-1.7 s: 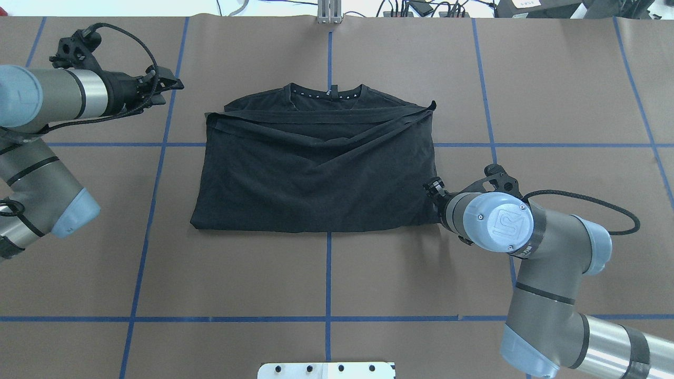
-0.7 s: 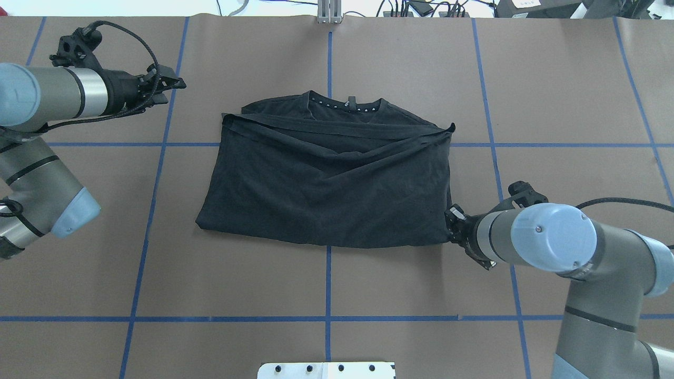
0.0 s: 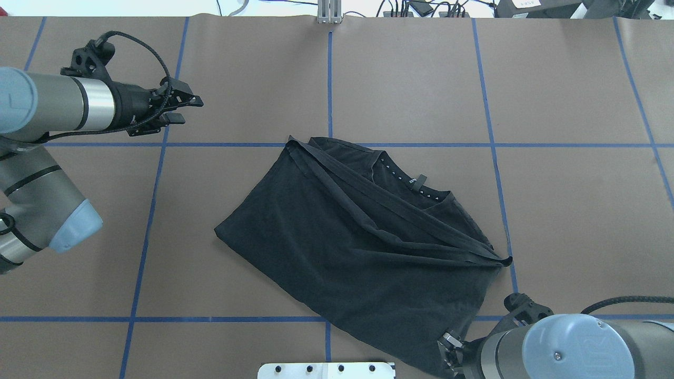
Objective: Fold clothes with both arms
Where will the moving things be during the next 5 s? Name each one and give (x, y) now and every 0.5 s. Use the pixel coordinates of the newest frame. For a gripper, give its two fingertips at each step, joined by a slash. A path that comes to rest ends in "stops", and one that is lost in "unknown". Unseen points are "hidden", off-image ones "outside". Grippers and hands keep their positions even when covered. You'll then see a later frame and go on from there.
black t-shirt: (365, 251) (365, 251) (365, 251) (365, 251) (365, 251) (365, 248) (362, 239) (359, 227) (348, 194) (343, 182) (343, 182)
robot's left gripper: (184, 118)/(201, 103) (187, 171)/(207, 154) (196, 218)/(216, 204) (214, 228)/(231, 216) (214, 238)/(232, 227) (216, 242)/(230, 233) (225, 229)/(226, 229) (245, 140)/(245, 140) (284, 72)/(284, 72) (286, 58)/(296, 54) (245, 81)/(281, 71)
robot's right gripper: (452, 366)/(457, 371) (437, 295)/(464, 328) (443, 224)/(477, 267) (443, 221)/(477, 262) (443, 220)/(477, 260) (443, 220)/(477, 260) (443, 219)/(477, 257) (441, 206)/(475, 242) (443, 197)/(478, 232) (424, 188)/(458, 222) (394, 224)/(437, 242)

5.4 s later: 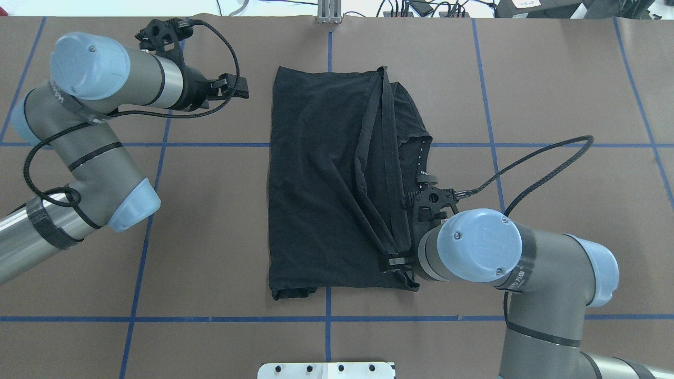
black t-shirt: (343, 182) (343, 182) (343, 182) (343, 182) (352, 191) (361, 202) stops
robot's right gripper: (393, 264)/(437, 259) (402, 279)/(436, 260) (397, 279)/(420, 265) (408, 272)/(409, 271) (419, 266)/(420, 265) (440, 302)/(442, 302) (428, 292)/(451, 296) (408, 266)/(445, 290) (401, 257)/(430, 289) (407, 263)/(432, 295) (415, 265)/(439, 296)

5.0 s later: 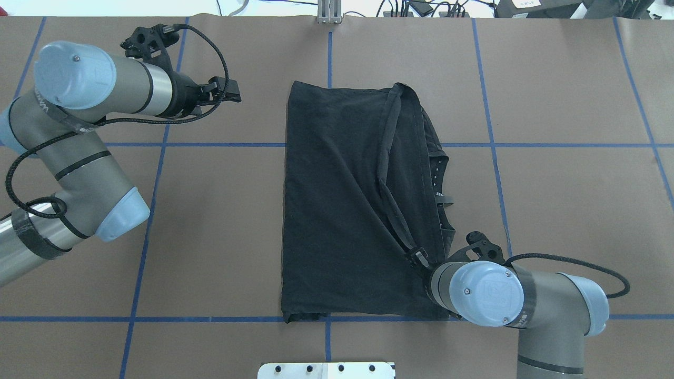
black t-shirt: (362, 204) (362, 204) (362, 204) (361, 202) (363, 206) (364, 207) (365, 208) (365, 208) (365, 208) (365, 186) (364, 155)
robot's left gripper: (202, 110)/(238, 98) (202, 109)/(238, 97) (202, 109)/(238, 96) (208, 114)/(243, 98) (241, 195)/(271, 170) (269, 283)/(295, 258) (276, 312)/(299, 292) (287, 311)/(298, 302) (297, 307)/(298, 306) (293, 215)/(294, 215) (283, 130)/(283, 130)
robot's right gripper: (415, 265)/(439, 296) (417, 267)/(438, 294) (424, 279)/(426, 282) (423, 278)/(425, 279) (429, 280)/(431, 282) (429, 284)/(431, 286) (429, 284)/(431, 286) (428, 284)/(430, 286) (431, 283)/(433, 285) (450, 238)/(451, 240) (431, 155)/(432, 157)

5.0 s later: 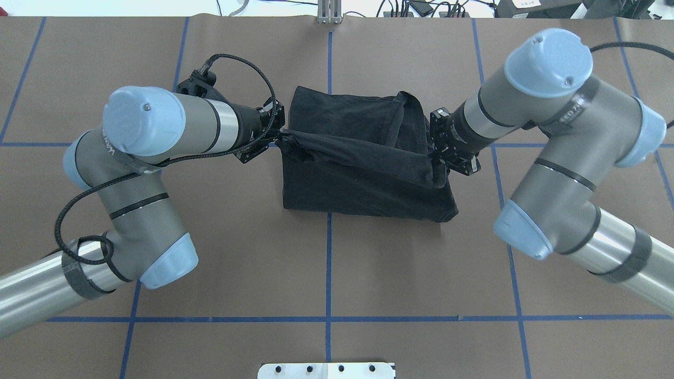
black t-shirt: (364, 156) (358, 145) (358, 136) (361, 133) stops
robot's left gripper: (283, 133)/(284, 132) (284, 97)/(284, 97) (276, 75)/(280, 69) (257, 59)/(277, 33) (260, 57)/(284, 27) (225, 70)/(250, 41) (215, 76)/(241, 46) (207, 81)/(234, 51) (198, 87)/(224, 57) (192, 92)/(218, 62) (191, 93)/(217, 64)
robot's right gripper: (432, 158)/(434, 160) (410, 121)/(411, 122) (413, 104)/(414, 105) (400, 67)/(416, 84) (371, 75)/(397, 101) (347, 114)/(360, 126) (338, 129)/(338, 129) (335, 110)/(335, 110) (350, 72)/(350, 72) (362, 44)/(362, 44) (388, 44)/(388, 44)

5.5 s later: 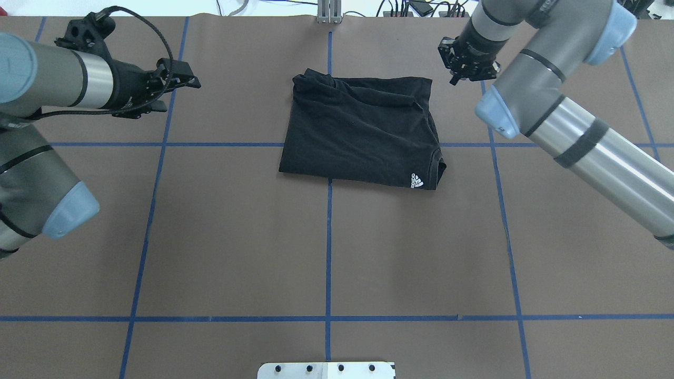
robot's left gripper: (167, 105)/(198, 84) (98, 127)/(135, 122) outside/(24, 141) outside outside outside outside outside outside outside outside
robot's right gripper: (452, 81)/(452, 81) (548, 94)/(548, 94) (663, 126)/(664, 126) outside outside outside outside outside outside stops

